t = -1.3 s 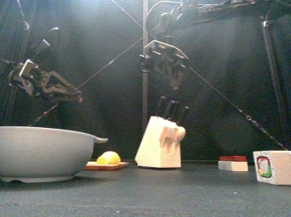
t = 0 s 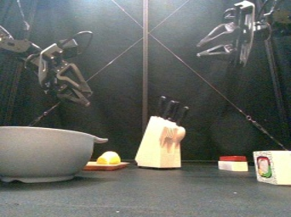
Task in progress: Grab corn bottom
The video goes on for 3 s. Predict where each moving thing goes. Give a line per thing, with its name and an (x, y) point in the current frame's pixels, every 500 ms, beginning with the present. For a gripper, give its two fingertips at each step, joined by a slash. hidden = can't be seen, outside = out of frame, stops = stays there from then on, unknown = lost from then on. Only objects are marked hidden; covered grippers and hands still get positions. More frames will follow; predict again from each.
left gripper: (91, 93)/(88, 105) (98, 117)/(90, 123) (110, 130)/(96, 132) (113, 146)/(95, 145) (111, 158)/(92, 155) (112, 162)/(94, 159) (112, 164)/(95, 161)
right gripper: (197, 45)/(197, 55) (211, 51)/(210, 61) (219, 56)/(217, 65) (221, 59)/(220, 68) (221, 62)/(220, 71) (221, 64)/(220, 73) (221, 66)/(220, 74)

